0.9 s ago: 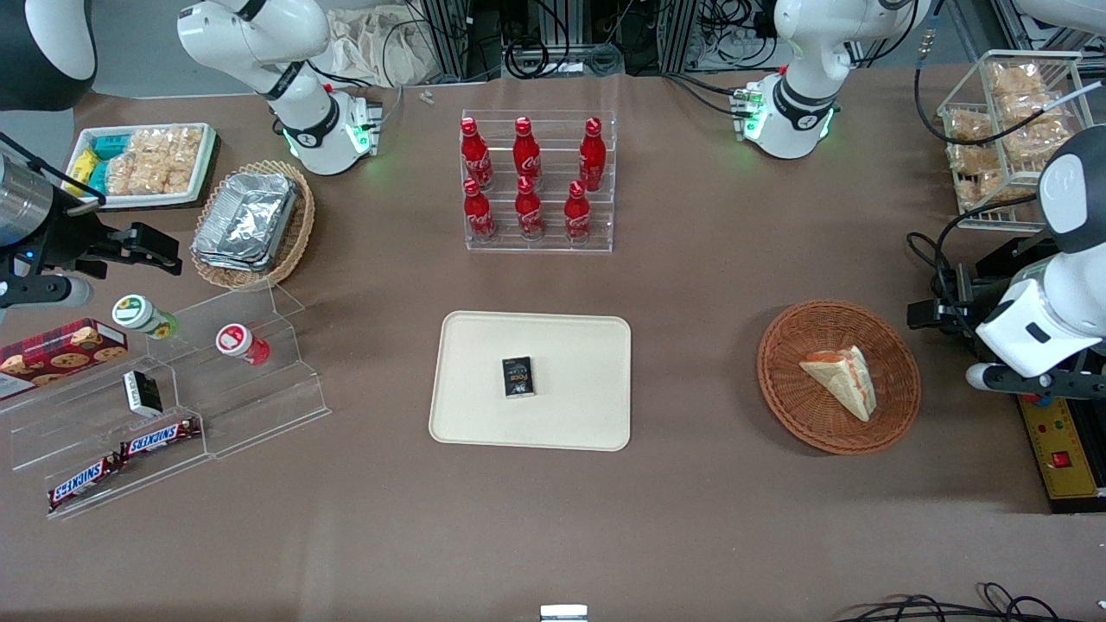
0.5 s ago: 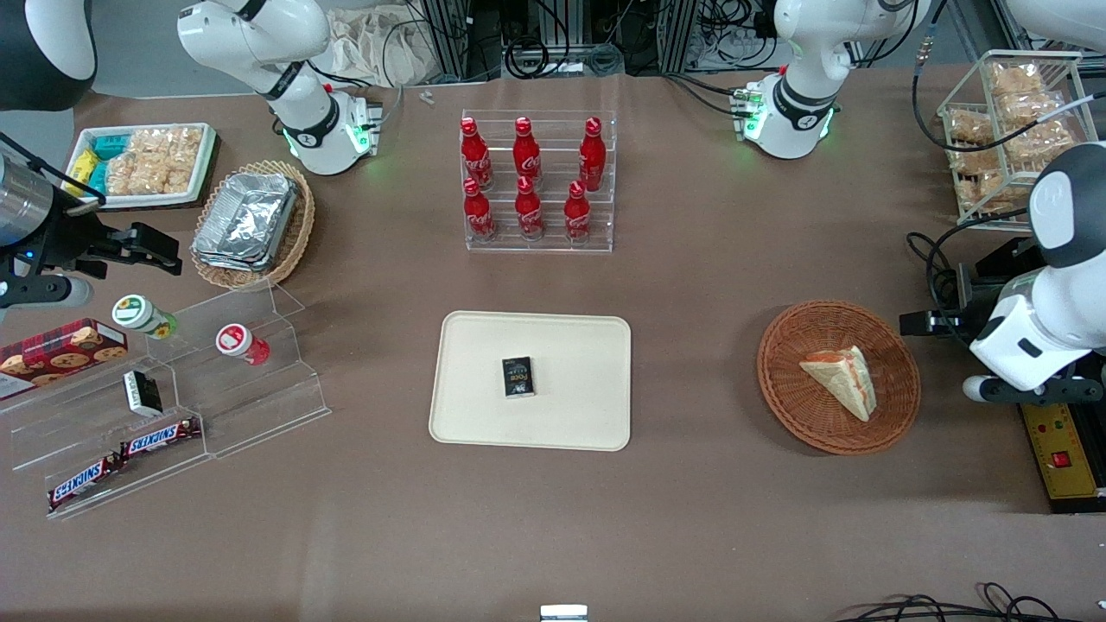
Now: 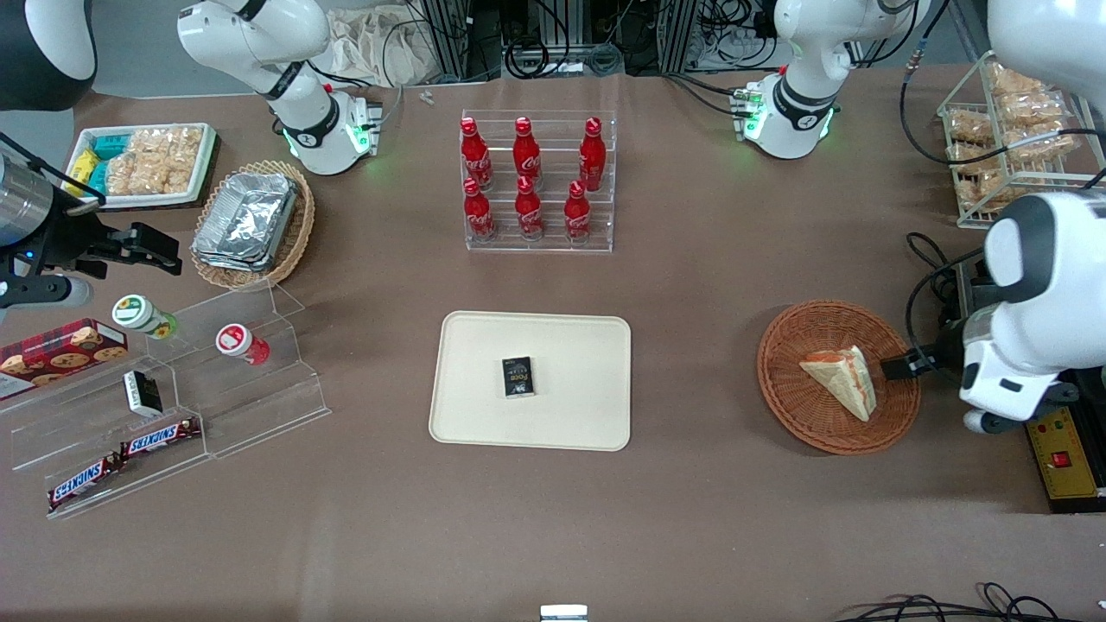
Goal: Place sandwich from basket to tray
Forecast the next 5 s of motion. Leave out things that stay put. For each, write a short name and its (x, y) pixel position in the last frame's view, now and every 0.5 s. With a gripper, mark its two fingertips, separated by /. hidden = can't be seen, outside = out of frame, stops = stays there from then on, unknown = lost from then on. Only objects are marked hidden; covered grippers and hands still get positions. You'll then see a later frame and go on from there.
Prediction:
triangular sandwich: (842, 378) (842, 378) (842, 379) (843, 380) (844, 379) (847, 377) (681, 380) (610, 378) (599, 377) stops
gripper: (887, 377)/(938, 354) (852, 384)/(886, 352) (843, 373)/(876, 342) (836, 380)/(865, 350) (853, 390)/(863, 377) (857, 379)/(865, 370) (675, 378)/(685, 374) (610, 365)/(620, 363) (584, 372)/(602, 369) (609, 378)/(660, 363) (752, 350)/(816, 338)

